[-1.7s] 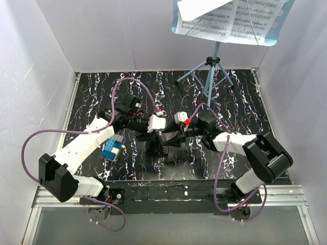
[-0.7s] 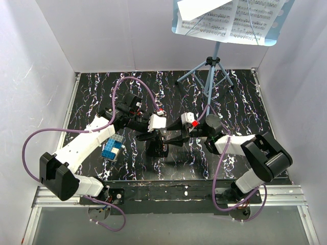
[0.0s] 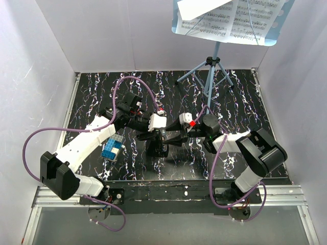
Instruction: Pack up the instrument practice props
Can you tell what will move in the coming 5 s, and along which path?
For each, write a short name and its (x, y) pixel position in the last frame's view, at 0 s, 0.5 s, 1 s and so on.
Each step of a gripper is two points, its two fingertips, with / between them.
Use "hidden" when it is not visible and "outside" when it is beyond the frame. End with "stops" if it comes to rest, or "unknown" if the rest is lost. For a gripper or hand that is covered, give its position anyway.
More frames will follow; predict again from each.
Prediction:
left gripper: (152, 143)/(161, 136) (151, 142)/(161, 136) (149, 142)/(161, 135) (146, 140)/(159, 133) (135, 136)/(148, 125) (134, 146)/(145, 131) (135, 145)/(147, 134) (139, 142)/(151, 130) (140, 142)/(151, 129) (146, 133)/(157, 124) (151, 128)/(161, 123)
right gripper: (166, 130)/(164, 143) (166, 129)/(164, 141) (166, 128)/(164, 140) (166, 127)/(168, 137) (171, 122)/(185, 126) (180, 125)/(194, 137) (176, 123)/(182, 134) (166, 121)/(171, 132) (167, 116)/(171, 127) (177, 120)/(184, 130) (184, 126)/(194, 134)

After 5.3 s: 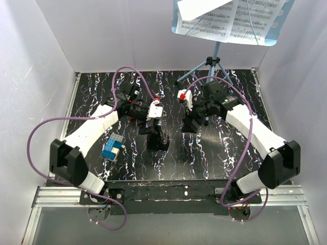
black metronome: (157, 137) (157, 137) (157, 137) (166, 129) (173, 125) (175, 125) (175, 125) (175, 125) (175, 125) stops
left gripper: (149, 134)/(160, 130) (128, 133)/(141, 122) (128, 141)/(140, 128) (139, 145)/(150, 132) (150, 146)/(162, 135) (159, 145)/(171, 129) (163, 143)/(176, 126) (165, 143)/(178, 125) (154, 125)/(163, 113) (161, 126)/(172, 115) (167, 128)/(179, 117)
right gripper: (182, 127)/(194, 133) (156, 128)/(167, 132) (153, 122)/(164, 129) (167, 111)/(175, 115) (178, 106)/(184, 110) (181, 107)/(188, 110) (181, 107)/(188, 110) (181, 107)/(188, 110) (179, 106)/(186, 111) (190, 97)/(198, 105) (198, 107)/(206, 115)

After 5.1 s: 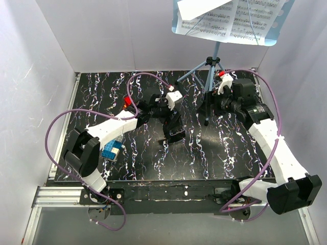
black metronome: (174, 127) (158, 127) (139, 127) (119, 126) (95, 122) (92, 121) stops
blue and grey toy brick block: (113, 147) (111, 148) (110, 148) (107, 149) (104, 150) stops
light blue tripod music stand: (221, 47) (221, 47) (221, 47) (221, 47) (221, 47) (221, 47) (221, 47) (221, 47) (220, 49) (204, 58) (207, 57)
curled sheet of music: (205, 19) (205, 19) (205, 19) (205, 19) (205, 19) (205, 19) (205, 19) (205, 20) (204, 21) (181, 30) (188, 28)
flat sheet of music: (254, 20) (254, 20) (254, 20) (254, 20) (254, 20) (254, 20) (254, 20) (254, 21) (254, 22) (233, 29) (239, 28)
left gripper: (168, 129)/(179, 117) (151, 129)/(162, 118) (131, 129)/(142, 120) (111, 128)/(121, 119) (91, 121)/(101, 113) (92, 117)/(102, 108) (115, 110)/(125, 94) (128, 121)/(138, 105) (130, 119)/(140, 101) (135, 118)/(144, 101) (138, 121)/(147, 104)
right gripper: (199, 108)/(207, 117) (198, 104)/(205, 113) (196, 98)/(202, 106) (193, 94)/(198, 102) (188, 97)/(192, 106) (193, 102)/(197, 111) (211, 104)/(215, 115) (206, 92)/(211, 101) (206, 92)/(211, 100) (188, 107)/(195, 116) (201, 105)/(208, 114)

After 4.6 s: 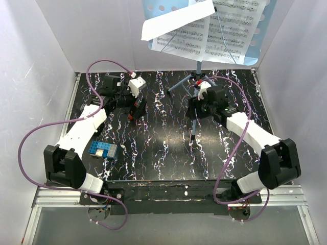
light blue tripod music stand: (202, 58) (208, 57) (211, 56) (209, 56) (191, 59) (176, 63) stops
curled sheet of music: (179, 30) (189, 28) (194, 27) (192, 27) (167, 32) (147, 38) stops
flat sheet of music: (231, 29) (240, 28) (245, 27) (243, 27) (218, 31) (198, 35) stops
left gripper: (136, 119)/(146, 102) (138, 121)/(148, 104) (139, 122)/(149, 106) (139, 122)/(150, 106) (140, 122)/(151, 106) (140, 123)/(151, 107) (132, 123)/(143, 109) (119, 122)/(129, 109) (86, 49)/(115, 86) (93, 28)/(119, 57) (85, 43)/(112, 70)
right gripper: (188, 110)/(194, 119) (203, 104)/(210, 113) (212, 97)/(219, 105) (209, 87)/(217, 96) (194, 87)/(204, 95) (182, 100)/(194, 106) (194, 107)/(198, 117) (219, 108)/(207, 126) (212, 67)/(204, 92) (173, 52)/(164, 74) (168, 52)/(156, 71)

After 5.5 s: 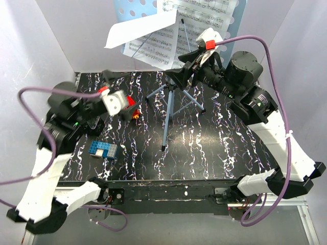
curled sheet of music: (146, 39) (147, 36) (147, 34) (148, 34) (151, 30) (150, 31) (147, 33) (146, 33) (146, 32) (148, 28) (146, 24)
flat sheet of music: (196, 36) (197, 33) (197, 32) (197, 32) (198, 29) (197, 29) (197, 31) (196, 30) (196, 29) (195, 30) (206, 29)
left gripper: (126, 75)/(137, 107) (136, 47)/(143, 85) (143, 43)/(159, 67) (146, 40)/(162, 61) (148, 36)/(164, 56) (147, 38)/(163, 56) (147, 40)/(161, 55) (147, 40)/(159, 52) (146, 41)/(157, 52) (151, 37)/(157, 44) (152, 37)/(156, 41)
right gripper: (178, 57)/(164, 72) (176, 51)/(161, 62) (166, 53)/(157, 61) (171, 55)/(162, 62) (180, 48)/(165, 60) (177, 49)/(162, 59) (176, 52)/(160, 62) (177, 51)/(161, 59) (174, 47)/(162, 51) (168, 46)/(162, 49) (165, 40)/(163, 42)

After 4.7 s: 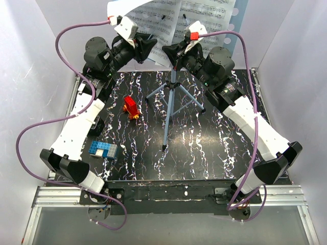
curled sheet of music: (148, 27) (145, 22) (150, 19) (185, 35) (226, 24) (257, 26) (242, 98) (226, 127) (237, 124) (243, 135) (243, 142)
flat sheet of music: (195, 31) (212, 28) (201, 33) (195, 35) stops
left gripper: (153, 35)/(157, 41) (152, 38)/(155, 41) (151, 39)/(153, 42) (150, 39)/(153, 44) (141, 36)/(156, 50) (135, 37)/(155, 55) (135, 41)/(155, 60) (134, 47)/(152, 62) (134, 49)/(152, 64) (135, 50)/(153, 65) (135, 51)/(153, 67)
right gripper: (166, 46)/(162, 48) (165, 36)/(163, 38) (170, 31)/(168, 33) (217, 11)/(218, 15) outside (296, 56)/(298, 59) (268, 91)/(270, 95) (246, 126)/(248, 130) (254, 128)/(256, 131) (258, 139)/(257, 143) (260, 145)/(260, 151)

